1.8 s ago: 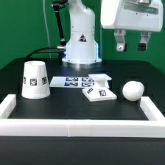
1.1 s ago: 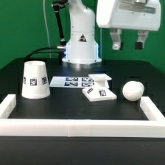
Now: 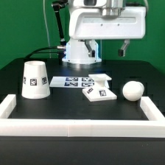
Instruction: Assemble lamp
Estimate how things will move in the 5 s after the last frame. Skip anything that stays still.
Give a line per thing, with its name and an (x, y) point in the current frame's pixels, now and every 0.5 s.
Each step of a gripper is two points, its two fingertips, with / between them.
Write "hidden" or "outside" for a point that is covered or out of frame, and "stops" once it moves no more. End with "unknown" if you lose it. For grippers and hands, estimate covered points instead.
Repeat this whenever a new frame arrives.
white lamp base: (100, 89) (100, 89) (100, 89) (100, 89) (100, 89) (99, 89) (99, 89) (102, 94) (109, 102) (123, 107) (131, 111)
gripper: (95, 56)/(120, 55) (91, 65)/(113, 64) (88, 70)/(110, 68) (90, 76)/(112, 74) (90, 81)/(111, 79) (91, 81)/(109, 79) (92, 81)/(108, 80) (95, 85)/(112, 84) (101, 93)/(120, 91) (114, 97)/(134, 95) (122, 102)/(144, 100)

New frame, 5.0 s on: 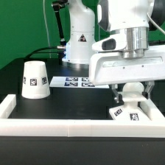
white lamp base: (131, 111) (134, 114) stops
gripper: (122, 102)/(144, 100) (126, 106)/(149, 104) (122, 106)/(152, 104) (117, 81)/(144, 79) (117, 74)/(141, 72) (117, 74)/(142, 72) (114, 75)/(137, 75) (118, 77)/(141, 78) (116, 76)/(140, 77) (117, 77)/(141, 77) (119, 79)/(143, 80)

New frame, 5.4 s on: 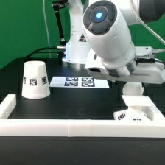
white lamp bulb: (133, 91) (133, 91) (133, 91) (132, 89) (125, 79) (122, 75) (120, 76) (119, 73) (121, 74) (124, 71) (127, 69)
gripper: (120, 84)/(143, 86) (121, 89)/(144, 91) (123, 90)/(146, 93) (124, 90)/(144, 93) (115, 77)/(135, 77) (113, 75)/(133, 75) (108, 73)/(129, 71) (108, 72)/(130, 70) (110, 70)/(133, 68) (110, 70)/(133, 68) (118, 62)/(142, 60)

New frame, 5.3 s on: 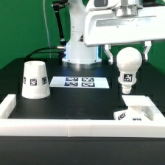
white lamp base: (135, 114) (135, 114) (135, 114) (135, 114) (135, 113) (134, 113) (134, 113) (134, 113) (133, 113) stops
white lamp bulb: (129, 68) (131, 66) (134, 65) (135, 66) (136, 71) (137, 77) (137, 79) (137, 79) (134, 79) (133, 79) (133, 79)
gripper: (117, 62)/(141, 61) (119, 57)/(144, 55) (123, 56)/(148, 55) (125, 62)/(150, 61) (127, 68)/(152, 66) (126, 73)/(150, 72) (124, 73)/(151, 72) (123, 73)/(152, 72) (119, 67)/(149, 66) (118, 74)/(147, 71) (119, 75)/(149, 71)

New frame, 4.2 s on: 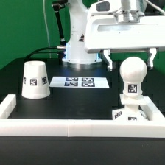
white lamp bulb: (133, 79) (133, 79) (133, 79) (133, 79) (135, 79) (136, 79) (136, 79) stops
gripper: (116, 70)/(146, 69) (119, 75)/(148, 72) (118, 75)/(148, 71) (122, 75)/(148, 71) (122, 75)/(147, 71) (124, 73)/(150, 72) (127, 72)/(149, 74) (132, 72)/(146, 75) (130, 72)/(149, 75) (125, 73)/(153, 74) (122, 75)/(154, 72)

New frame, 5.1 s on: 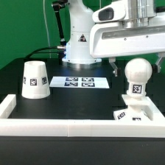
gripper: (122, 75)/(153, 72) (123, 76)/(149, 72) (129, 77)/(146, 72) (135, 80)/(138, 73) (140, 80)/(136, 74) (138, 79)/(136, 74) (130, 78)/(143, 75) (126, 77)/(147, 76) (124, 76)/(149, 77) (123, 75)/(147, 78) (126, 74)/(145, 80)

